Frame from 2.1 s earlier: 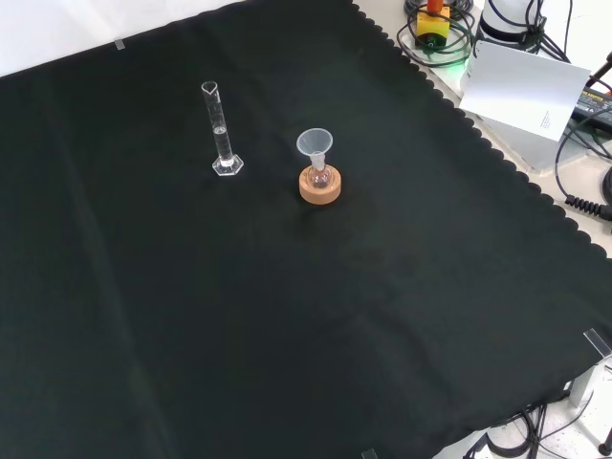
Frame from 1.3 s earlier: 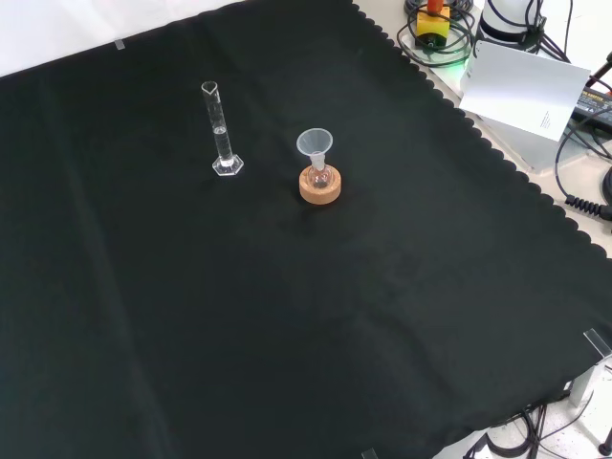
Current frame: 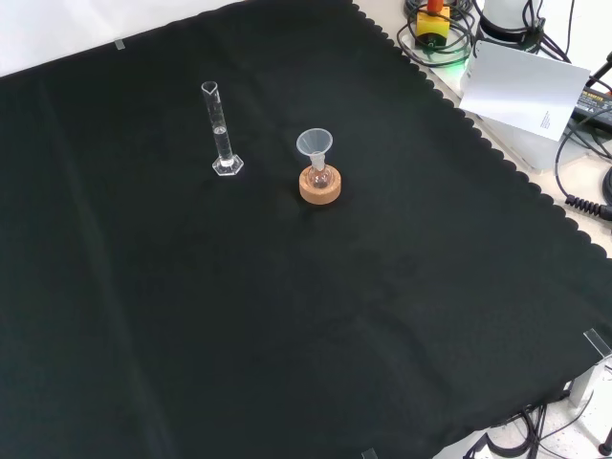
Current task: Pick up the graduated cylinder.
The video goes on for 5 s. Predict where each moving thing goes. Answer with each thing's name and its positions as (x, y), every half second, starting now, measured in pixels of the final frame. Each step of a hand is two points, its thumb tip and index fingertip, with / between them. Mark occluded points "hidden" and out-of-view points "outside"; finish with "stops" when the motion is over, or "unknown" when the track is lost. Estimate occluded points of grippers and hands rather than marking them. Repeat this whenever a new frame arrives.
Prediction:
white and black robot hand: outside (233, 7)/(175, 0) (235, 29)/(173, 14) (235, 34)/(171, 16) (237, 46)/(174, 29) (240, 59)/(180, 47) (245, 75)/(186, 66) (242, 79)/(185, 71) (239, 98)/(182, 90) (241, 106)/(183, 99) (241, 114)/(186, 107)

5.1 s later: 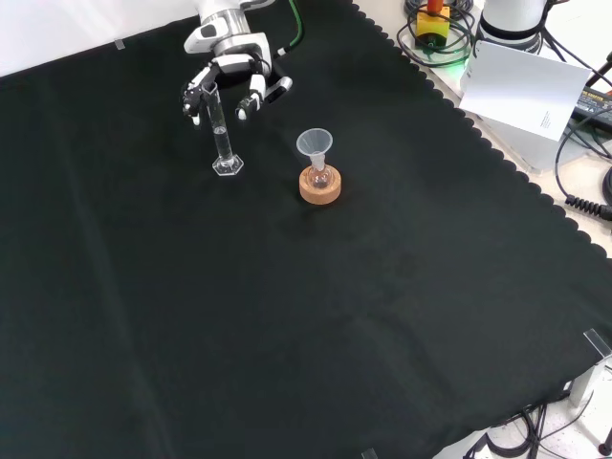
white and black robot hand: (241, 116)/(186, 109) (241, 122)/(187, 116) (240, 127)/(187, 121) (239, 128)/(188, 123) (237, 129)/(189, 125) (236, 130)/(193, 127) (236, 131)/(198, 128) (235, 130)/(200, 128) (231, 131)/(204, 131) (230, 133)/(205, 134) (231, 132)/(212, 131)

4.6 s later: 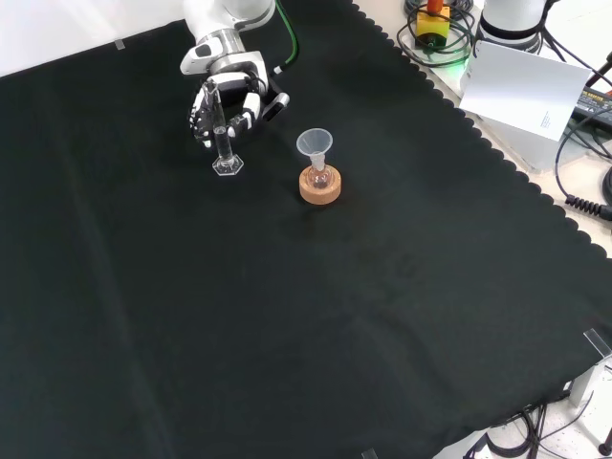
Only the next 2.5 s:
glass graduated cylinder: (220, 131) (223, 126) (221, 120) (219, 114) (226, 106) (238, 95)
white and black robot hand: (230, 133)/(206, 134) (231, 132)/(213, 130) (230, 127)/(211, 126) (229, 122)/(209, 121) (236, 115)/(217, 114) (249, 103)/(229, 105)

